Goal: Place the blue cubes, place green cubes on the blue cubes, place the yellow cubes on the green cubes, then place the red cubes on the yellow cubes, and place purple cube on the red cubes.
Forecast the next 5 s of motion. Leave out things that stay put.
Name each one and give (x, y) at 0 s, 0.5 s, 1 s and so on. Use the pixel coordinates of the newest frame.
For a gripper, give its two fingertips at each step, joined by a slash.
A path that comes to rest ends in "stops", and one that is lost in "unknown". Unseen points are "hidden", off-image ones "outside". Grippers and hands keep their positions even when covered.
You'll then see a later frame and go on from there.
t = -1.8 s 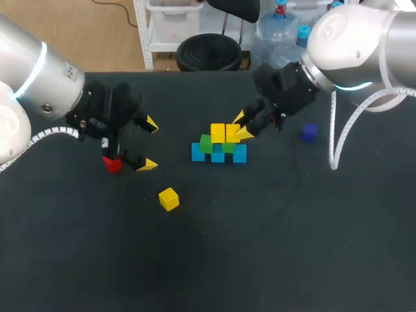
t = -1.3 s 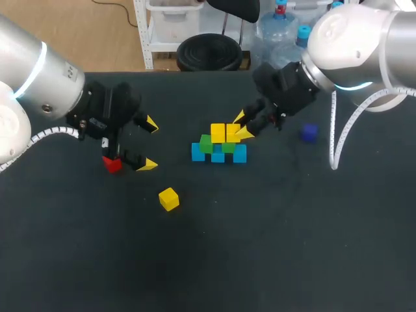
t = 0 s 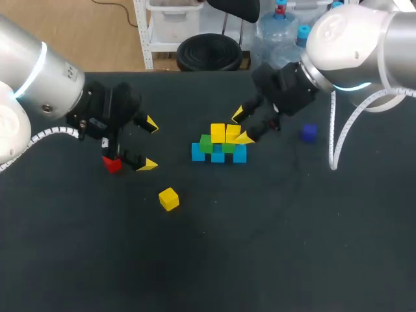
robot's right gripper: (238, 141)/(235, 122) (244, 138)/(241, 111) (252, 135)/(251, 127) (249, 131)/(249, 131) (245, 130)/(244, 130) (243, 129)/(243, 129) (243, 129)/(243, 128) (247, 131)/(247, 131) (245, 133)/(245, 132) (243, 131)/(243, 131) (252, 125)/(252, 125)

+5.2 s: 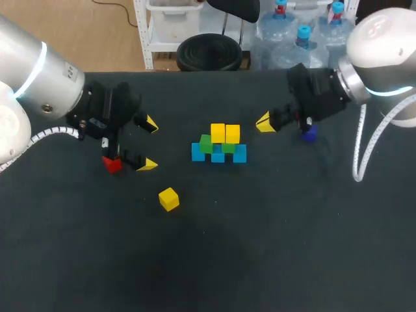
yellow cube: (169, 199) (169, 199) (169, 199) (169, 199) (169, 199) (169, 199) (169, 199) (169, 199) (169, 199) (169, 197) (166, 180)
robot's left gripper: (154, 130)/(153, 165) (154, 130)/(153, 165) (154, 130)/(153, 165) (157, 134)/(153, 169) (165, 145)/(144, 179) (178, 165)/(145, 191) (181, 178)/(147, 198) (186, 183)/(154, 201) (181, 188)/(158, 202) (175, 193)/(163, 201) (173, 172)/(165, 180)
robot's right gripper: (259, 127)/(259, 127) (279, 141)/(282, 122) (293, 155)/(299, 128) stops

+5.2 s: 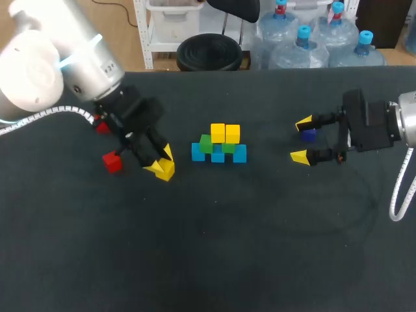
yellow cube: (164, 170) (169, 143) (174, 136) (182, 133) (190, 129) (196, 128) (198, 129) (200, 131) (202, 133) stops
robot's left gripper: (169, 161)/(162, 170) (171, 134)/(168, 144) (174, 127)/(172, 137) (183, 123)/(181, 134) (194, 119)/(191, 129) (198, 119)/(196, 129) (199, 121)/(197, 130) (201, 122)/(200, 132) (204, 124)/(202, 133) stops

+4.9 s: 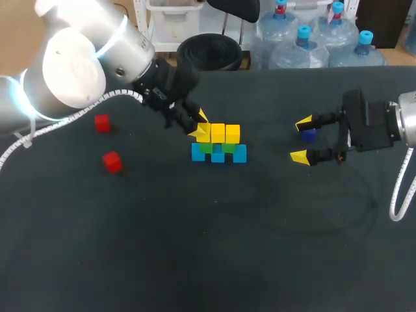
robot's left gripper: (204, 124)/(203, 133) (205, 124)/(203, 134) (205, 124)/(203, 134) (205, 117)/(201, 142) (202, 109)/(197, 138) (178, 108)/(172, 139) (141, 111)/(137, 143) (109, 106)/(105, 137) (96, 98)/(94, 127) (96, 95)/(96, 122) (96, 104)/(97, 131)

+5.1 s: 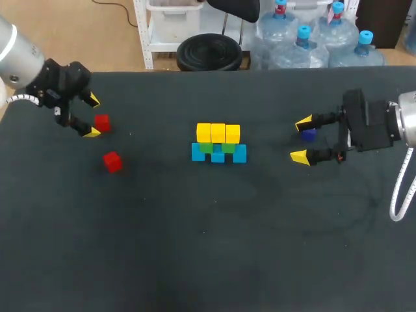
red cube: (102, 123) (102, 123) (103, 124) (105, 124) (108, 116) (119, 107) (135, 104) (158, 105) (183, 109) (195, 111) (205, 113)
robot's left gripper: (96, 105)/(96, 133) (96, 108)/(96, 135) (98, 115)/(98, 130) (100, 118)/(100, 126) (104, 110)/(103, 119) (113, 100)/(113, 110) (129, 95)/(129, 107) (153, 96)/(153, 108) (178, 100)/(178, 112) (193, 102)/(192, 113) (201, 105)/(200, 116)

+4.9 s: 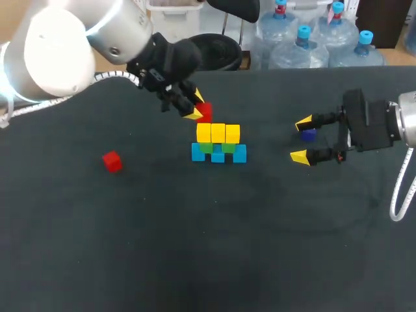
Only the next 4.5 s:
red cube: (204, 112) (206, 116) (208, 120) (208, 121) stops
robot's left gripper: (200, 104)/(199, 115) (205, 110)/(204, 121) (206, 112)/(204, 122) stops

